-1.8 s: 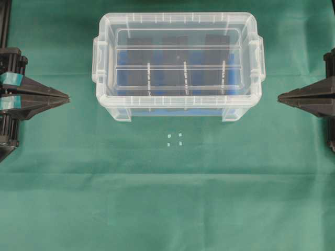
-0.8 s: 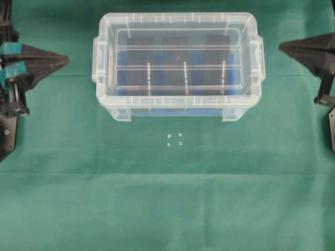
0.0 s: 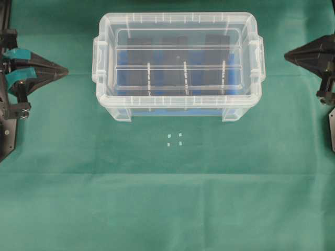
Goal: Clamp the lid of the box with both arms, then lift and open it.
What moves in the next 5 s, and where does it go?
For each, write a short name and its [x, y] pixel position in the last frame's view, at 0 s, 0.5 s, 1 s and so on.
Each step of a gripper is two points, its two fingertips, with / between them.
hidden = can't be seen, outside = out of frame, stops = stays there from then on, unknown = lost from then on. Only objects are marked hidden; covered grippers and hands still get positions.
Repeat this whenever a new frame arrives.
robot's left gripper: [64, 72]/[64, 73] [50, 87]/[50, 88] [49, 88]/[49, 88] [42, 90]/[42, 91] [41, 94]/[41, 95] [56, 89]/[56, 89] [83, 78]/[83, 79] [91, 76]/[91, 77] [95, 75]/[95, 75] stops
robot's right gripper: [290, 56]/[291, 54] [295, 76]/[295, 75] [295, 74]/[296, 73] [298, 72]/[298, 71] [296, 71]/[296, 70] [288, 68]/[288, 67] [268, 62]/[268, 60] [257, 58]/[257, 57] stops

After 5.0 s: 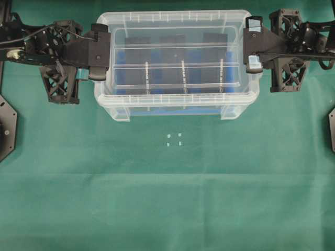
clear plastic box lid: [176, 56] [176, 52] [177, 49] [177, 55] [176, 71] [175, 91] [175, 117] [172, 141] [169, 163] [172, 169] [172, 170]
robot's left gripper: [96, 74]/[96, 75] [93, 73]/[93, 74] [92, 69]/[92, 70] [90, 74]/[90, 74] [88, 86]/[88, 86] [88, 108]/[88, 109] [86, 133]/[85, 134] [80, 164]/[80, 164] [79, 177]/[79, 177] [90, 181]/[90, 182] [96, 183]/[96, 183]
robot's right gripper: [254, 58]/[255, 56] [255, 51]/[256, 50] [260, 49]/[260, 47] [260, 53]/[260, 51] [260, 68]/[260, 66] [260, 89]/[261, 87] [262, 114]/[262, 112] [260, 141]/[260, 140] [256, 155]/[257, 153] [253, 164]/[253, 162] [250, 170]/[250, 169]

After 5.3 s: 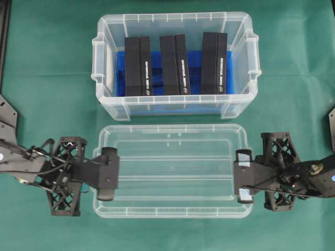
robot's left gripper: [91, 182]/[90, 183] [74, 180]/[74, 181] [79, 188]/[79, 189] [84, 207]/[84, 207] [105, 198]/[105, 198] [110, 118]/[110, 119] [102, 57]/[102, 57] [91, 29]/[91, 30] [87, 27]/[87, 27] [91, 43]/[91, 43] [95, 73]/[95, 73]
robot's right gripper: [252, 169]/[252, 167] [267, 167]/[267, 165] [264, 174]/[265, 172] [264, 183]/[264, 181] [250, 178]/[250, 176] [269, 86]/[269, 84] [289, 8]/[290, 6] outside outside [275, 5]/[276, 4] [265, 43]/[266, 42]

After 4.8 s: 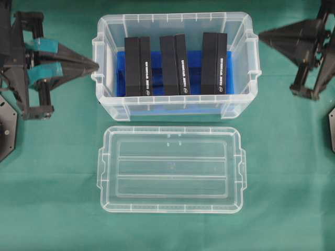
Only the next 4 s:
robot's left gripper: [94, 67]/[94, 67] [95, 73]/[95, 74] [95, 74]/[95, 75] stops
robot's right gripper: [265, 36]/[266, 34] [265, 43]/[266, 42] [265, 45]/[266, 43] stops

